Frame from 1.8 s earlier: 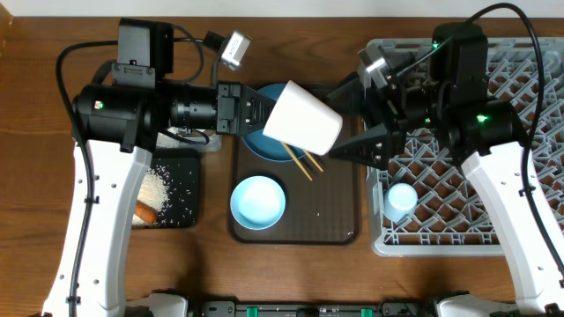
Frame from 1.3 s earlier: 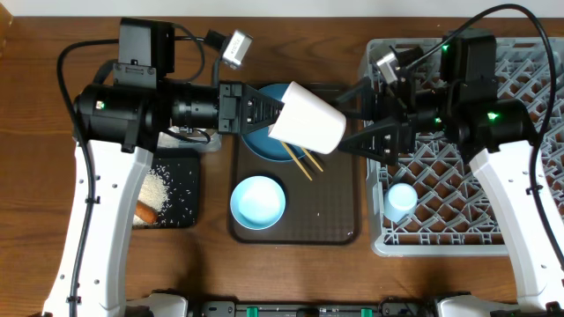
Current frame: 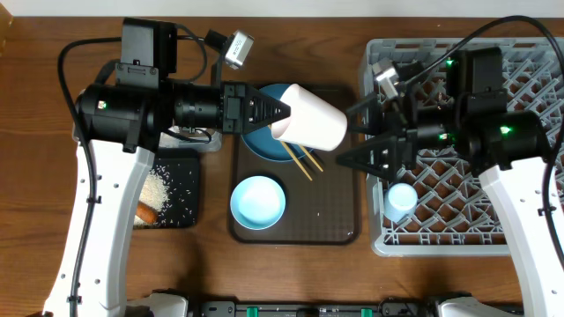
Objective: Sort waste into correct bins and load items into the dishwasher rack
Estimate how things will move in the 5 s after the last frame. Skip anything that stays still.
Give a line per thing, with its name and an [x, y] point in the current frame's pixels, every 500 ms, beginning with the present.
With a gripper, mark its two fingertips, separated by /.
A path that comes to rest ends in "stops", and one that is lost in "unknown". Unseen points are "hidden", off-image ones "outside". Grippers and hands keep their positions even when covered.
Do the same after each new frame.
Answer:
pale pink cup: [308, 119] [308, 119] [308, 119] [308, 121] [308, 121] [324, 115] [385, 141] [457, 184] [462, 195] stops
robot's left gripper: [288, 111]/[289, 111] [288, 111]/[289, 111] [289, 112]/[289, 112] [289, 112]/[289, 112] [286, 128]/[287, 128] [269, 130]/[273, 130] [260, 133]/[265, 133] [259, 135]/[264, 135] stops
robot's right gripper: [336, 157]/[330, 124] [323, 158]/[317, 121] [323, 154]/[316, 117] [321, 146]/[317, 119] [321, 143]/[315, 116] [340, 120]/[341, 103] [392, 151]/[413, 153] [454, 178]/[486, 188] [451, 188]/[481, 198] [453, 187]/[482, 197] [448, 189]/[476, 199]

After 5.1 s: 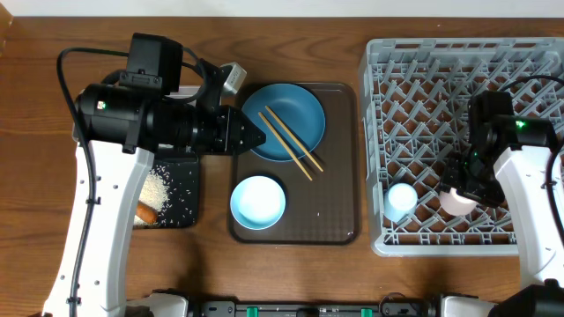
light blue bowl: [257, 203] [257, 203] [257, 203] [257, 203] [257, 203] [257, 202] [257, 201] [257, 202] [264, 192] [280, 185] [302, 183]
robot's left gripper: [258, 138]/[263, 138] [258, 138]/[263, 138] [258, 138]/[263, 138] [247, 152]/[253, 152] [231, 190]/[244, 188] [220, 202]/[233, 199] [230, 210]/[237, 208] [234, 211]/[234, 211] [228, 200]/[229, 200] [269, 188]/[270, 188] [291, 185]/[292, 185]
robot's right gripper: [448, 189]/[476, 199] [440, 187]/[485, 202] [431, 175]/[479, 189] [390, 162]/[427, 164] [386, 167]/[422, 168] [387, 173]/[424, 173] [387, 174]/[424, 173] [387, 174]/[424, 173] [371, 172]/[406, 166] [311, 185]/[349, 167] [307, 187]/[343, 170]

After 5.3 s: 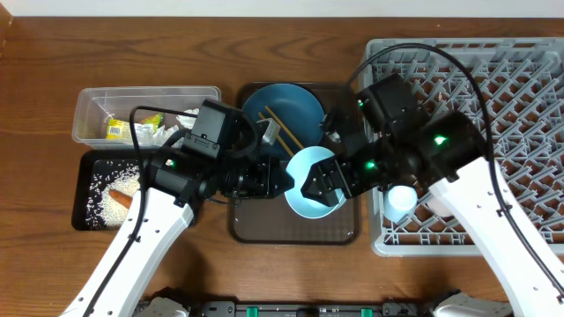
light blue bowl: [315, 182] [328, 167] [330, 171] [331, 174] [335, 175] [354, 160] [396, 125] [431, 95] [417, 92] [412, 88] [411, 89]
robot's left gripper: [292, 184]/[292, 184] [306, 165]/[307, 165] [307, 171]/[308, 171] [304, 169]/[309, 170] [302, 165]/[312, 166] [291, 156]/[304, 157] [284, 158]/[312, 158] stops
robot's right gripper: [304, 192]/[338, 179] [332, 177]/[358, 173] [330, 172]/[343, 167] [332, 171]/[344, 167] [336, 170]/[350, 165] [348, 158]/[365, 153] [395, 113]/[419, 111] [418, 88]/[444, 89] [418, 78]/[443, 78] [408, 81]/[432, 82] [404, 83]/[427, 84]

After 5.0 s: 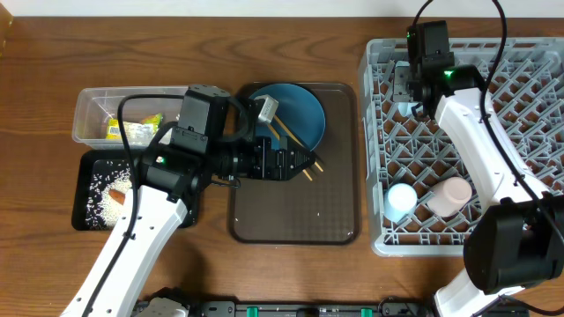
light blue bowl: [411, 89] [411, 89] [411, 89] [408, 89] [402, 92] [402, 92] [402, 93] [414, 91] [469, 78] [470, 81] [456, 83]
robot's right gripper: [404, 83]/[427, 84] [405, 85]/[427, 86] [405, 86]/[426, 86] [415, 79]/[434, 80] [437, 80]/[457, 82] [432, 84]/[457, 88] [423, 99]/[425, 100] [436, 97]/[436, 97] [514, 82]/[514, 82] [486, 61]/[486, 61] [462, 72]/[462, 72]

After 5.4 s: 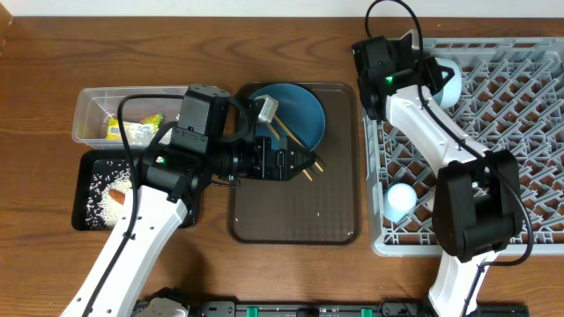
light blue bowl: [445, 84] [437, 90] [429, 94] [430, 94] [431, 94] [426, 99] [417, 107] [408, 115] [405, 118] stops
robot's left gripper: [282, 158]/[314, 158] [282, 158]/[314, 158] [282, 158]/[313, 158] [282, 158]/[314, 158] [282, 158]/[313, 158] [282, 158]/[313, 158] [282, 158]/[313, 158] [282, 158]/[313, 158] [282, 158]/[313, 158] [286, 130]/[318, 133] [179, 108]/[204, 86]
robot's right gripper: [449, 75]/[449, 75] [403, 89]/[421, 76] [382, 99]/[416, 75] [389, 74]/[435, 60] [477, 76]/[478, 76] [438, 99]/[438, 99] [422, 97]/[422, 97] [428, 97]/[429, 97] [419, 108]/[436, 110] [369, 129]/[399, 126] [356, 145]/[383, 139]

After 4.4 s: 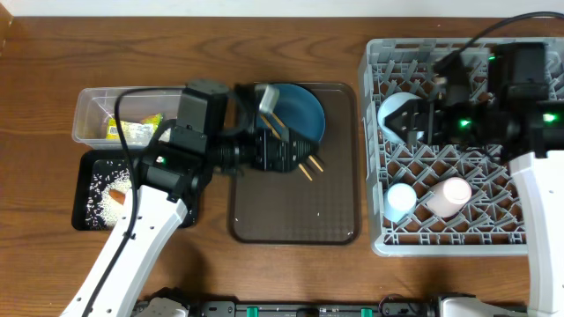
robot's left gripper: [286, 139]/[317, 143] [211, 103]/[240, 89] [126, 131]/[143, 98] stops
robot's right gripper: [381, 123]/[412, 123] [356, 146]/[381, 139] [320, 149]/[346, 136] [285, 142]/[307, 129] [275, 158]/[288, 149] [278, 155]/[288, 148] [284, 151]/[293, 144] [275, 158]/[285, 150] [279, 155]/[289, 147] stops

